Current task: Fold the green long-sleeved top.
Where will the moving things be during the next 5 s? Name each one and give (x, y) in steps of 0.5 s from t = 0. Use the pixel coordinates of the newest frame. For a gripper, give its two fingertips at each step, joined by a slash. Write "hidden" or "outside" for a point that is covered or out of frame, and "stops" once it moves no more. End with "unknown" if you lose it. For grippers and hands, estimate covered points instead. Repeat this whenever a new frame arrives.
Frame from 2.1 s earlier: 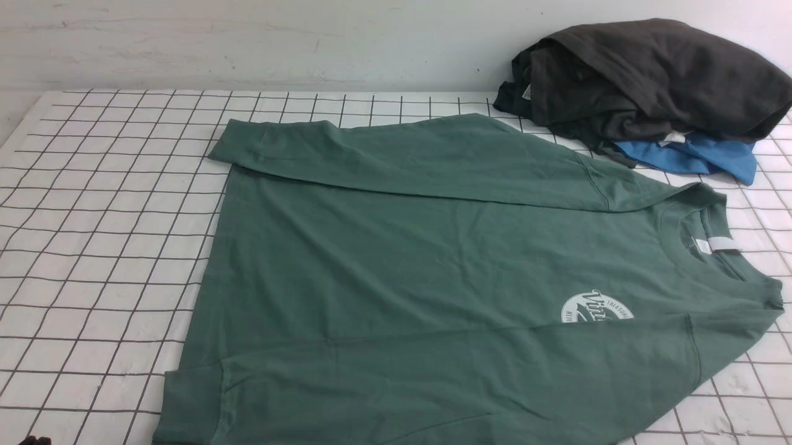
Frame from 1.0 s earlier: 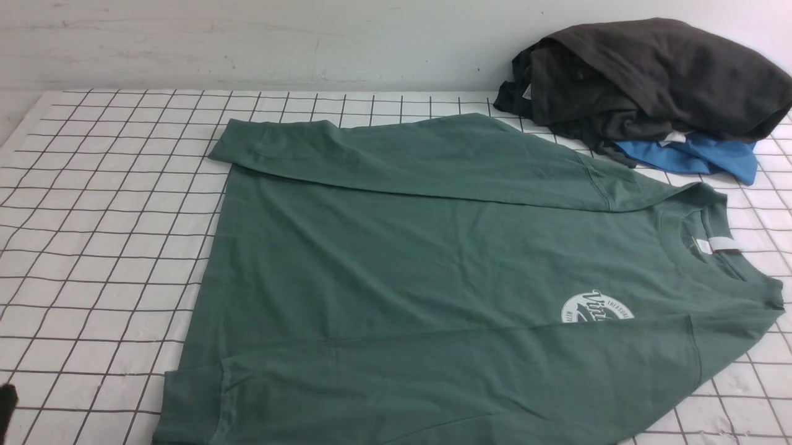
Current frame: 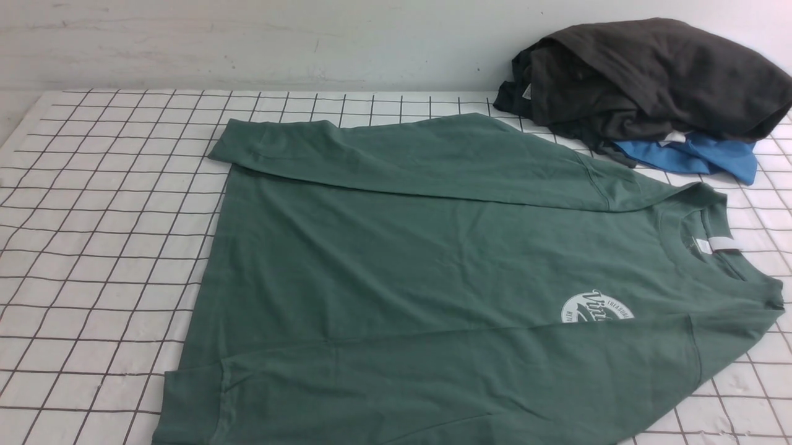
robot's left gripper: outside (179, 379)/(190, 379) (187, 381)/(197, 383) (191, 262)/(191, 262) (215, 186)/(219, 187) (199, 116)/(231, 119) (222, 145)/(229, 146) (182, 68)/(183, 68) (159, 264)/(163, 265) (158, 156)/(172, 160) (156, 166)/(187, 177)
robot's right gripper: outside (679, 371)/(679, 371) (639, 354)/(640, 354) (638, 349)/(638, 349) (637, 343)/(637, 343) (636, 345)/(636, 345) (633, 347)/(634, 347) (646, 345)/(646, 345) (638, 332)/(638, 332) (636, 332)/(637, 332) (631, 229)/(652, 225)

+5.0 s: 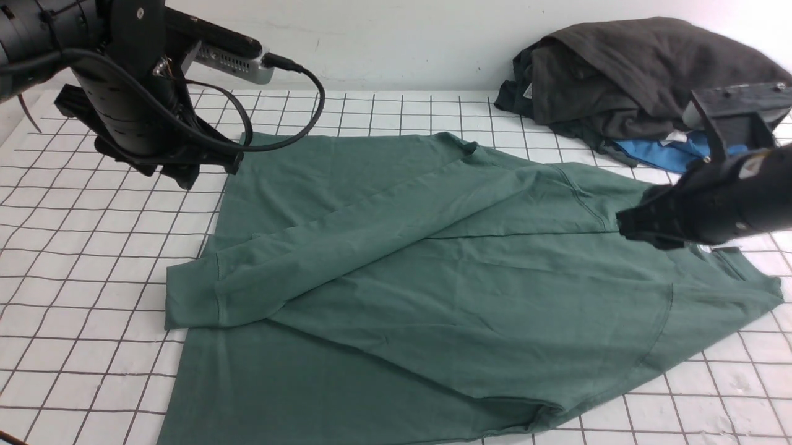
robot's left gripper: (156, 166)/(187, 177) (153, 205)/(183, 216) (145, 205)/(175, 215) (141, 233)/(170, 242) (190, 256)/(216, 263) (211, 269)/(237, 275) (208, 258)/(235, 265) (230, 276)/(249, 280) (200, 242)/(201, 242) (171, 226)/(216, 244) (190, 406)/outside
robot's right gripper: (631, 229)/(652, 225) (575, 215)/(605, 207) (601, 209)/(602, 209) (663, 186)/(664, 186) (601, 178)/(622, 177) (508, 182)/(508, 182) (556, 90)/(557, 89) (597, 62)/(598, 62) outside outside (599, 235)/(601, 233)

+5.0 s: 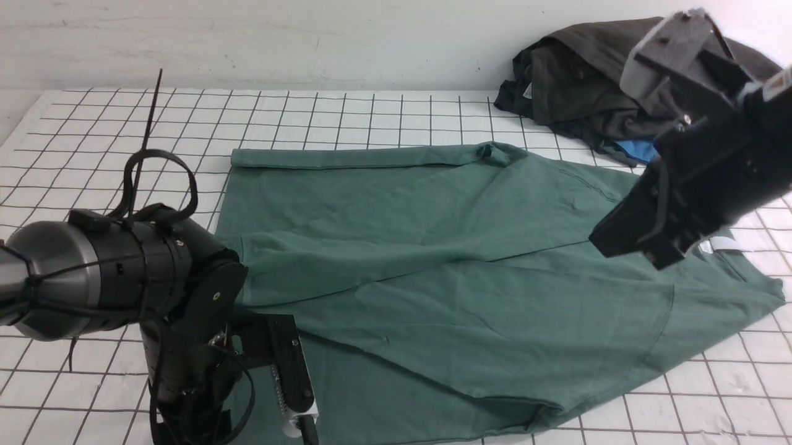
green long-sleeved top: (445, 292) (446, 290) (450, 283) (442, 285) (441, 282) (435, 244) (433, 200) (443, 204) stops
robot's left gripper: (190, 406)/outside (204, 433)/outside (189, 394)/(189, 395) (168, 380)/(168, 381) (168, 381)/(168, 382) (167, 245)/(168, 246) (207, 122)/(211, 124) (196, 112)/(232, 120) (281, 229)/(281, 229) (268, 221)/(268, 221) (310, 210)/(310, 210)
robot's right gripper: (599, 235)/(601, 233) (600, 242)/(602, 240) (611, 240)/(612, 238) (697, 392)/(703, 349) (681, 369)/(684, 353) (677, 239)/(677, 238) (599, 133)/(600, 131) (562, 135)/(570, 132) (472, 159)/(472, 159) (520, 95)/(521, 95) (433, 156)/(434, 156)

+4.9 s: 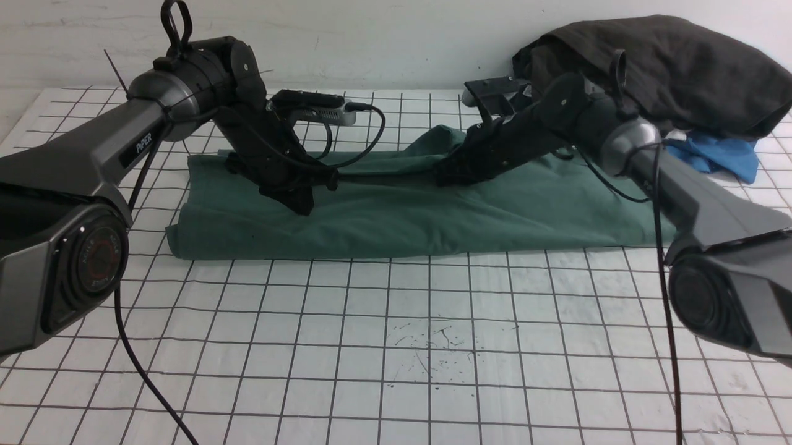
green long-sleeved top: (443, 201) (442, 201) (438, 203) (427, 209) (452, 210) (524, 208) (488, 211) (447, 223) (442, 226) (426, 227) (426, 227)
robot's left gripper: (310, 210)/(310, 210) (286, 224)/(286, 224) (203, 246)/(204, 246) (132, 171)/(132, 171) (36, 160)/(36, 160) (16, 330)/(17, 330) (84, 295)/(84, 295) (89, 284)/(90, 284) (93, 284)/(93, 284) (103, 263)/(103, 263) (15, 308)/(15, 308)
robot's right gripper: (435, 177)/(436, 177) (496, 123)/(498, 123) (654, 194)/(657, 194) (671, 145)/(701, 143) (650, 215)/(680, 217) (787, 154)/outside (523, 94)/(528, 93) (348, 181)/(367, 178) (356, 210)/(363, 208) (301, 128)/(301, 128) (585, 74)/(585, 73)

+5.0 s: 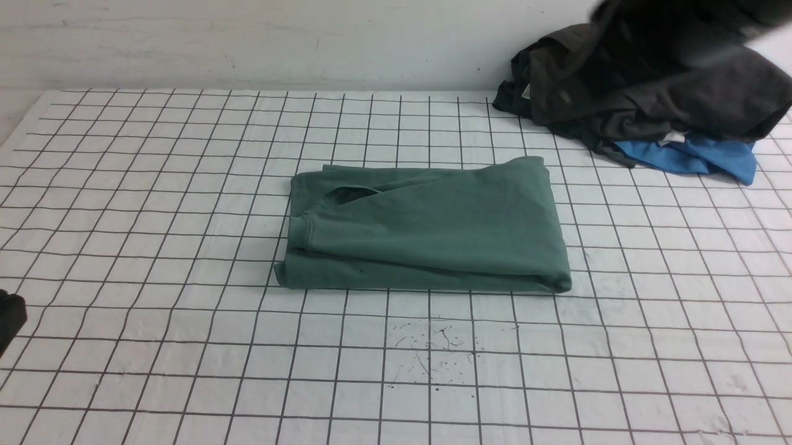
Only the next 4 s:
robot's left gripper: (15, 308)/(15, 308) (17, 340)/(17, 340) (23, 347)/(23, 347) (24, 347)/(24, 347) (26, 349)/(26, 349) (48, 381)/(49, 381) outside outside outside
robot's right gripper: (585, 74)/(585, 73) (683, 362)/(683, 362) outside outside outside stops

